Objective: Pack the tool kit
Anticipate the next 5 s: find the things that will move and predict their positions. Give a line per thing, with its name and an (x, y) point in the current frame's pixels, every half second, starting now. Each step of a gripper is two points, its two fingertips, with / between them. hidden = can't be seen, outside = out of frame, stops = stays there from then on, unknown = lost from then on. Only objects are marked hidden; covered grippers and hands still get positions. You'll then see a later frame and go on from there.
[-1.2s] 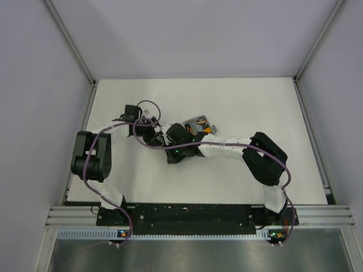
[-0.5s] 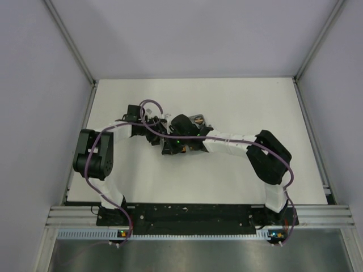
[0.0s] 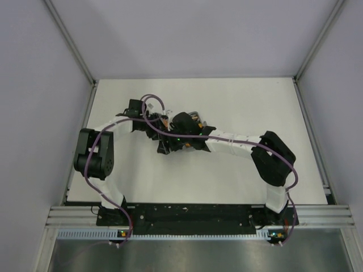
grey tool kit case: (181, 133) (178, 133) (175, 134) (174, 135) (175, 135) (180, 134) (184, 133) stops
robot's left gripper: (168, 137)/(171, 134) (162, 134)/(166, 132) (159, 134)/(164, 133) (157, 136)/(163, 133) (158, 134)/(167, 131) (166, 134)/(174, 128) (170, 133)/(177, 126) (172, 129)/(179, 122) (171, 129)/(179, 122) (168, 134)/(177, 127) (170, 140)/(177, 135)
robot's right gripper: (159, 150)/(167, 145) (192, 129)/(203, 128) (205, 142)/(212, 142) (198, 141)/(205, 141) (197, 142)/(204, 141) (199, 142)/(206, 141) (203, 139)/(210, 139) (200, 139)/(207, 139) (210, 140)/(217, 141) (195, 127)/(211, 127) (188, 133)/(200, 133)

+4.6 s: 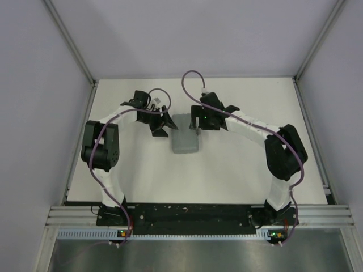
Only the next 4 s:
robot's left gripper: (169, 135)/(177, 128) (171, 139)/(178, 135) (172, 138)/(178, 135) (172, 138)/(178, 135) (162, 128)/(173, 122) (142, 135)/(158, 131) (115, 134)/(136, 131) (107, 138)/(129, 134) unknown
robot's right gripper: (191, 127)/(207, 128) (188, 133)/(200, 133) (189, 131)/(196, 130) (189, 130)/(196, 130) (195, 123)/(208, 123) (239, 130)/(255, 133) (267, 127)/(291, 132) (274, 128)/(300, 132) unknown

